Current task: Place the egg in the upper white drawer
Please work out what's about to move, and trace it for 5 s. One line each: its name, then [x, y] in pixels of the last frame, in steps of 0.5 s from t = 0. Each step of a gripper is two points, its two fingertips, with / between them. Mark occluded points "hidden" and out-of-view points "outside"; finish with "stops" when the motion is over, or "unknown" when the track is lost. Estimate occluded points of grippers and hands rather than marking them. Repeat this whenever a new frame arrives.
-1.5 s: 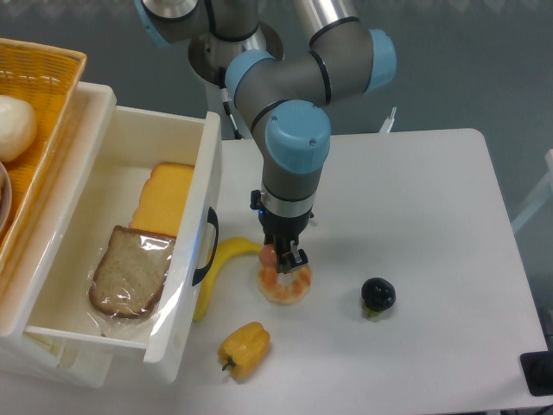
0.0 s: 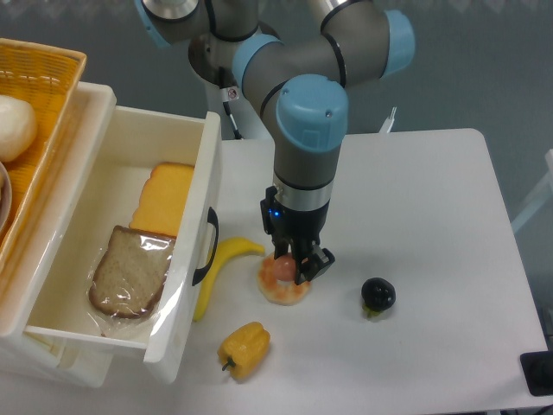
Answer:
brown egg: [286, 268] [286, 252] [244, 233] [196, 207] [149, 204] [130, 206] [121, 209] [119, 215] [123, 223] [127, 231] [133, 249]
gripper: [297, 279]/[282, 261] [303, 261]/[284, 246] [254, 246]/[234, 230] [207, 217]/[188, 200] [160, 217]/[145, 198] [141, 219]/[128, 199] [132, 221]/[122, 201] [126, 224]/[117, 204] [127, 225]/[117, 203] [129, 229]/[114, 197] [134, 233]/[116, 193]

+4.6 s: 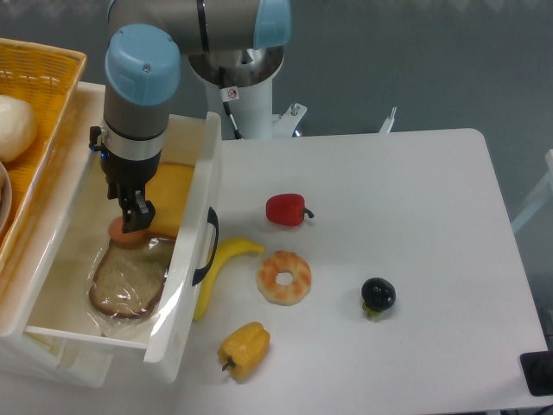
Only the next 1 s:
brown egg: [127, 232] [134, 252] [136, 253]
gripper: [129, 229]/[114, 197] [135, 233]/[116, 192] [159, 221]/[131, 178]

